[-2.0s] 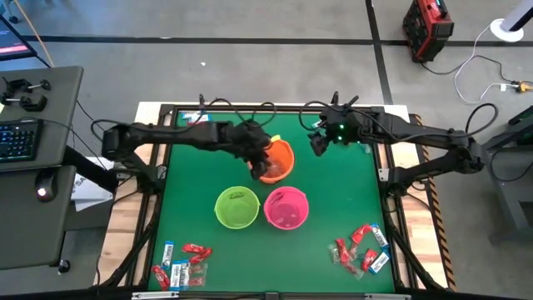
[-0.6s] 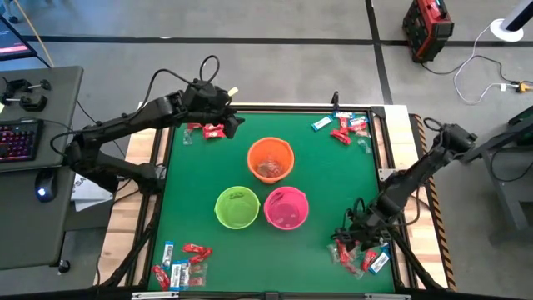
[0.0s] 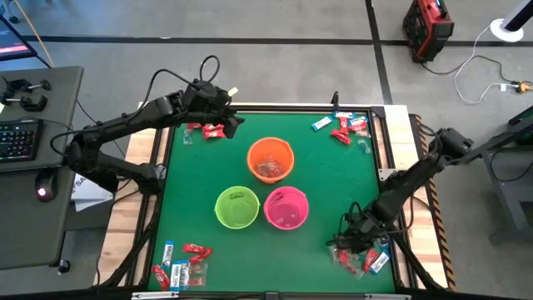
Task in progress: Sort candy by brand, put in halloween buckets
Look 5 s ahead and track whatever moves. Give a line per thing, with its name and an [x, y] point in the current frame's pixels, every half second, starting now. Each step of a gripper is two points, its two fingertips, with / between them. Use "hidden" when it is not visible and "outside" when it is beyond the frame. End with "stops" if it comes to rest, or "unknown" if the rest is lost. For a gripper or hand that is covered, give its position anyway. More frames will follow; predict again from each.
clear-wrapped red candy: [353, 252] [353, 252] [353, 252] [353, 252] [339, 225] [308, 185] [275, 159] [272, 164] [270, 167] stops
robot's left gripper: [237, 112]/[244, 120] [236, 112]/[244, 120] [237, 113]/[244, 120] [237, 113]/[244, 121] [230, 99]/[238, 106] [225, 95]/[232, 102] [230, 113]/[235, 120] [223, 131]/[226, 139] [199, 227]/[199, 242] [208, 262]/[203, 277] [206, 264]/[202, 279]
robot's right gripper: [353, 254]/[356, 254] [360, 244]/[362, 243] [349, 249]/[359, 249] [351, 248]/[357, 248] [359, 252]/[359, 252] [306, 183]/[306, 183] [275, 162]/[277, 161] [277, 152]/[282, 140] [300, 140]/[306, 128] stops

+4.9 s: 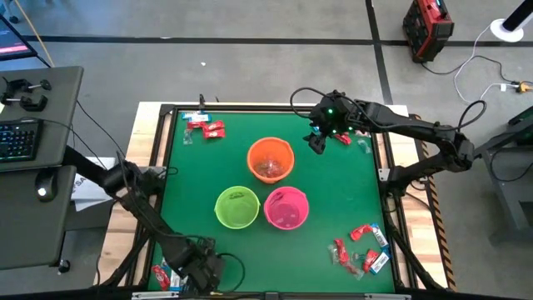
clear-wrapped candy: [334, 253] [334, 253] [334, 253] [334, 253] [334, 253] [334, 253] [334, 253] [334, 253] [334, 253] hidden [276, 164]
robot's left gripper: [206, 265]/[202, 280] [206, 263]/[203, 274] [203, 263]/[203, 264] [226, 191]/[226, 191] [277, 156]/[277, 156] [266, 137]/[269, 146] [260, 123]/[265, 132] [260, 123]/[265, 133] [259, 124]/[263, 134] [227, 83]/[235, 92] [228, 103]/[235, 110]
robot's right gripper: [304, 138]/[310, 126] [304, 138]/[310, 126] [304, 138]/[310, 126] [304, 138]/[311, 126] [316, 137]/[324, 128] [325, 164]/[334, 156] [330, 239]/[341, 236] [325, 260]/[337, 253] [332, 257]/[339, 252] [337, 205]/[338, 205] [283, 153]/[285, 151]

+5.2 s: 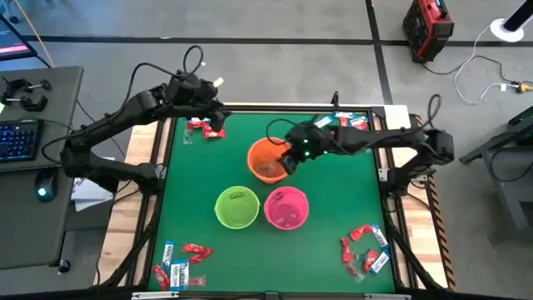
clear-wrapped candy: [187, 136] [187, 136] [187, 136] [187, 136] hidden hidden [268, 164] stops
clear-wrapped dark candy: [364, 146] [364, 146] [364, 146] [364, 146] [364, 146] [364, 146] [364, 146] [364, 146] [364, 146] [363, 145] [343, 147]
robot's left gripper: [223, 105]/[231, 112] [189, 115]/[201, 119] [183, 132]/[193, 134] [189, 136]/[194, 137] [207, 116]/[207, 116] [262, 146]/[262, 147] [266, 142]/[272, 150] [239, 137]/[247, 144] [236, 139]/[244, 147] [225, 123]/[232, 131] [198, 96]/[206, 102]
robot's right gripper: [277, 161]/[281, 156] [276, 139]/[283, 131] [277, 137]/[285, 129] [280, 139]/[288, 131] [284, 138]/[292, 129] [303, 120]/[314, 112] [309, 120]/[321, 114] [338, 137]/[353, 135] [354, 142]/[368, 140] [360, 145]/[364, 144] [337, 131]/[337, 131]

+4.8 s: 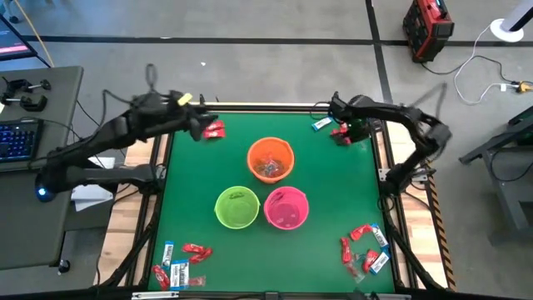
clear-wrapped dark candy: [361, 143] [315, 152] [277, 161] [272, 167] stops
clear-wrapped red candy: hidden hidden hidden [362, 133] hidden hidden hidden hidden hidden hidden [297, 130]
robot's left gripper: [212, 108]/[218, 115] [204, 100]/[212, 105] [212, 105]/[219, 111] [211, 109]/[219, 116] [211, 114]/[219, 122] [209, 110]/[217, 118] [206, 105]/[214, 112] [204, 112]/[212, 118] [200, 125]/[209, 132] stops
robot's right gripper: [359, 140]/[360, 140] [292, 131]/[292, 131] [274, 153]/[279, 149] [317, 124]/[331, 121] [351, 132]/[362, 139] [360, 133]/[367, 142] [361, 127]/[366, 137] [360, 129]/[365, 137] [362, 136]/[365, 140] [363, 130]/[363, 130] [317, 129]/[317, 129]

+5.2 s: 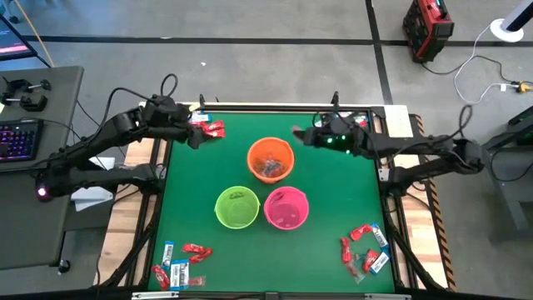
clear-wrapped red candy: [297, 130] [278, 152] [272, 161] stops
clear-wrapped red candy: [196, 282] [196, 282] [196, 282] [196, 282] hidden hidden hidden hidden hidden [273, 169] [274, 170]
robot's left gripper: [205, 133]/[213, 137] [226, 154]/[229, 155] [229, 211]/[231, 216] [194, 269]/[196, 283] [200, 273]/[201, 287] [200, 272]/[201, 286] [202, 273]/[203, 278] [206, 263]/[206, 263] [259, 169]/[259, 169] [272, 152]/[275, 160] [251, 145]/[255, 156]
robot's right gripper: [293, 133]/[294, 133] [276, 154]/[279, 152] [274, 149]/[280, 140] [278, 140]/[285, 130] [282, 139]/[290, 129] [285, 141]/[293, 130] [287, 141]/[295, 130] [299, 135]/[306, 124] [302, 141]/[310, 131] [307, 143]/[317, 134] [345, 221]/[356, 212]

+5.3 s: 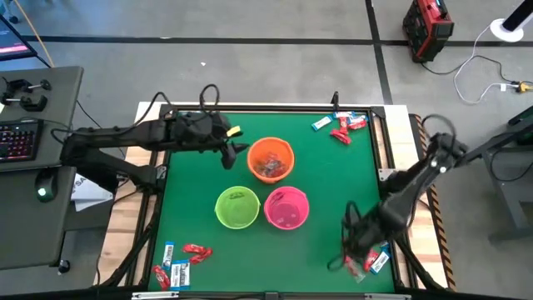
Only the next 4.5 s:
clear-wrapped dark candy: [360, 259] hidden hidden hidden [303, 176] [272, 158] [268, 162] stops
robot's left gripper: [243, 134]/[249, 145] [243, 135]/[249, 147] [243, 136]/[249, 146] [241, 133]/[248, 142] [228, 129]/[233, 139] [223, 125]/[229, 135] [221, 121]/[228, 131] stops
robot's right gripper: [358, 251]/[367, 237] [364, 264]/[368, 248] [369, 256]/[370, 249] [363, 226]/[363, 224] [292, 175]/[292, 175] [270, 164]/[275, 157] [279, 182]/[283, 171] [341, 263]/[350, 252] [351, 276]/[362, 268] [360, 283]/[360, 282]

